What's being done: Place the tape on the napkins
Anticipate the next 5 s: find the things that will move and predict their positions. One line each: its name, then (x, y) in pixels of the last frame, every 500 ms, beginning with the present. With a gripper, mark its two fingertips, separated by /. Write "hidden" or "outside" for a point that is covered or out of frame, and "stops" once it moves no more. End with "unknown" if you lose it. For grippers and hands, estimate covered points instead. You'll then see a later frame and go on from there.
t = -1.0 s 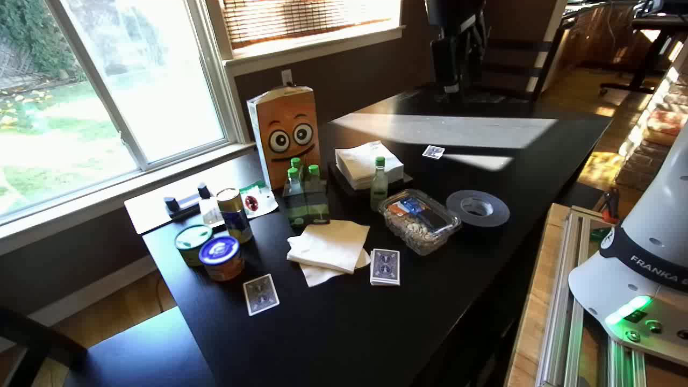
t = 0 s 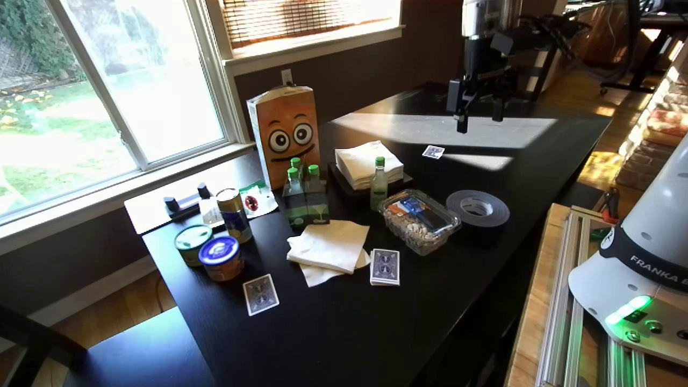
gray duct tape roll: (477, 212) (477, 212) (477, 212) (477, 212) (477, 212) (477, 212) (477, 212) (477, 204) (478, 191) (478, 177) (460, 145)
gripper: (495, 119)/(463, 130) (498, 137)/(461, 144) (472, 145)/(436, 142) (480, 171)/(446, 165) (483, 189)/(449, 183) (480, 192)/(448, 185) (473, 202)/(442, 194) (467, 208)/(441, 202) (463, 209)/(447, 205) (464, 189)/(448, 188) (445, 147)/(430, 151)

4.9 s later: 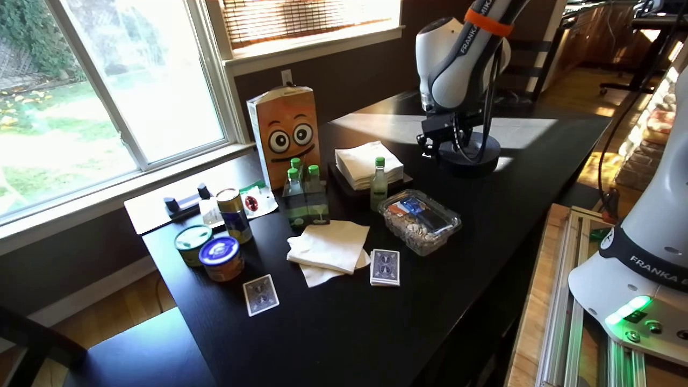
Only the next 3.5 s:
gray duct tape roll: (469, 154) (439, 122) (425, 121) (388, 113) (378, 134) (369, 144) (369, 149) (370, 154)
gripper: (453, 158)/(438, 162) (426, 126)/(411, 132) (412, 128)/(399, 134) (378, 119)/(367, 126) (371, 140)/(361, 147) (360, 151)/(350, 158) stops

